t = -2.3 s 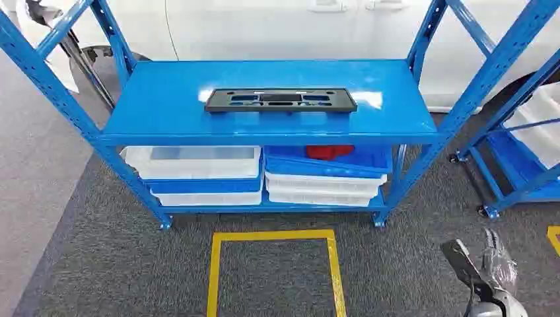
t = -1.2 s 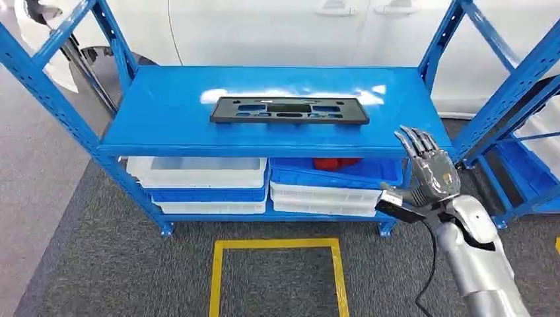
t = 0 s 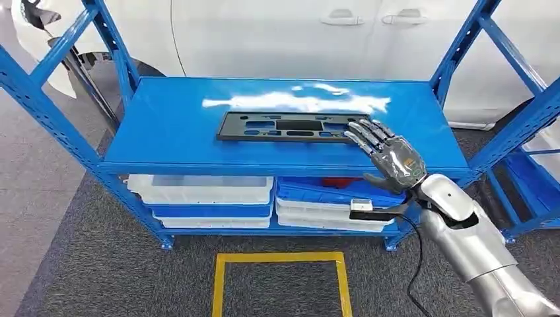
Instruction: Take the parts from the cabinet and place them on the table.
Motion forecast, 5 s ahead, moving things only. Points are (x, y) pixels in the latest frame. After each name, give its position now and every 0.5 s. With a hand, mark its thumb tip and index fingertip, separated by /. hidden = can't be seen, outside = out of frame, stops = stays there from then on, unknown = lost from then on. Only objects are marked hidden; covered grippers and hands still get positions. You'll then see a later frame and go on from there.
black license plate bracket: (296, 127) (296, 126) (301, 126) (306, 126) (314, 128) (320, 134) (322, 152) (334, 179) (347, 206) (343, 220) (344, 218)
right robot hand: (363, 176)/(345, 132) (360, 175)/(336, 133) (353, 164)/(325, 124) (350, 160)/(320, 120) (344, 162)/(314, 123) (338, 166)/(311, 125) (335, 171)/(313, 125) (338, 169)/(313, 126) (341, 166)/(314, 127) (341, 167)/(315, 125) (333, 176)/(319, 127)

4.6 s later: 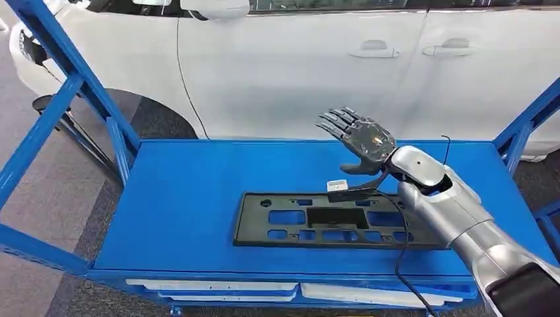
black license plate bracket: (339, 221) (346, 217) (326, 206) (328, 194) (319, 176) (316, 161) (309, 153) (320, 149) (314, 146) (323, 145) (318, 143)
right robot hand: (340, 167)/(316, 124) (332, 178)/(319, 128) (330, 178)/(321, 128) (332, 173)/(323, 124) (335, 173)/(326, 124) (338, 177)/(327, 129) (341, 188)/(332, 138) (348, 192)/(335, 142) (351, 178)/(330, 135) (342, 167)/(319, 129) (342, 165)/(327, 133)

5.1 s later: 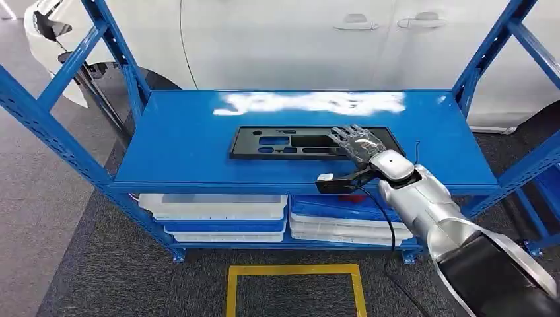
black license plate bracket: (316, 143) (328, 144) (342, 147) (324, 104) (329, 57) (314, 103) (298, 149) (286, 186) (285, 189) (284, 193) (288, 196)
right robot hand: (343, 165)/(329, 135) (343, 163)/(335, 146) (346, 160)/(339, 145) (325, 124)/(331, 107) (318, 121)/(344, 95) (300, 176)/(327, 150) (282, 232)/(310, 204) (268, 277)/(297, 248) (270, 277)/(298, 249) (271, 277)/(299, 250) (276, 278)/(304, 253)

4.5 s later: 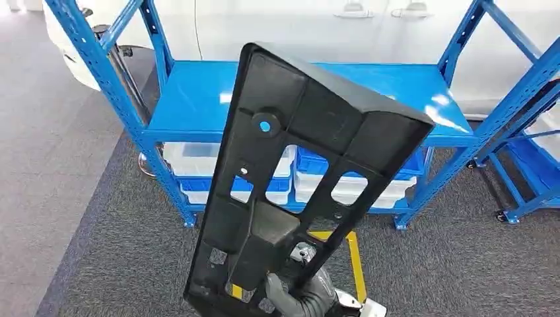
black license plate bracket: (284, 193) (288, 196) (292, 199) (296, 201) (297, 202) (297, 202) (297, 201) (299, 200) (300, 199) stops
right robot hand: (271, 277)/(299, 250) (276, 278)/(304, 253) (281, 280)/(309, 255) (285, 281)/(313, 257) (286, 283)/(314, 258) (287, 284)/(315, 260) (287, 284)/(316, 259) (288, 284)/(318, 259) (289, 283)/(319, 258) stops

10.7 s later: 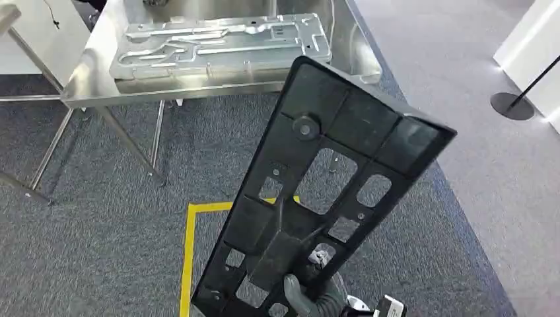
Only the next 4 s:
black license plate bracket: (301, 194) (300, 195) (299, 196) (303, 185) (307, 170) (311, 156) (300, 133) (302, 98) (297, 100)
right robot hand: (290, 277)/(318, 255) (288, 278)/(318, 256) (286, 275)/(316, 254) (291, 259)/(319, 239) (298, 240)/(323, 222) (304, 221)/(327, 204) (306, 184)/(325, 167) (314, 127)/(323, 108) (312, 115)/(307, 97)

